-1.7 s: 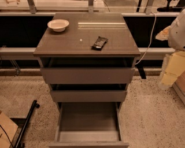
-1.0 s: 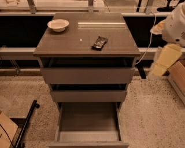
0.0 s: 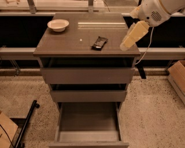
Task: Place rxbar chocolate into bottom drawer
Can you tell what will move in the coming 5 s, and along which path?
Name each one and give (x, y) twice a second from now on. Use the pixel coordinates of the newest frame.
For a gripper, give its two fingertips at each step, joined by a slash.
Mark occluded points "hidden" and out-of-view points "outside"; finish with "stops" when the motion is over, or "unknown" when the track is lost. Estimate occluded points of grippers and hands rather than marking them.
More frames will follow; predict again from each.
black rxbar chocolate bar: (100, 43) (100, 43) (100, 43) (100, 43) (100, 43) (100, 43) (100, 43) (100, 43) (100, 44) (97, 45) (97, 45)
robot gripper with yellow fingers: (123, 49)/(130, 15) (115, 47)/(123, 12) (108, 45)/(116, 10) (105, 44)/(116, 11) (102, 45)/(114, 14) (98, 47)/(112, 19) (96, 48)/(110, 25) (93, 49)/(108, 30) (91, 50)/(104, 35) (91, 49)/(98, 40) (90, 49)/(95, 42)

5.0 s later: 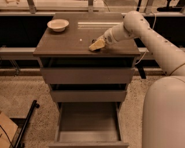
black rxbar chocolate bar: (97, 45) (101, 43) (105, 44) (107, 52) (103, 67) (99, 79) (94, 91) (90, 102) (89, 102) (88, 101) (88, 105)
robot gripper with yellow fingers: (90, 49)/(95, 42) (94, 47)/(100, 39) (98, 49)/(104, 40) (99, 57)/(105, 47) (96, 73)/(101, 62) (91, 85)/(97, 74) (87, 97)/(93, 85) (85, 108)/(90, 95) (84, 109)/(89, 96) (83, 108)/(88, 96) (83, 110)/(88, 99)

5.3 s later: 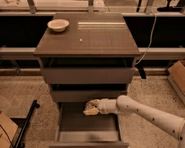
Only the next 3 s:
black rxbar chocolate bar: (89, 108) (89, 110) (89, 114) (93, 121) (97, 128) stops
robot gripper with yellow fingers: (84, 113)/(89, 102) (84, 114)/(88, 104) (84, 118)/(88, 109) (89, 125)/(93, 117) (92, 130)/(96, 125) (92, 129)/(97, 123) (92, 129)/(98, 123)

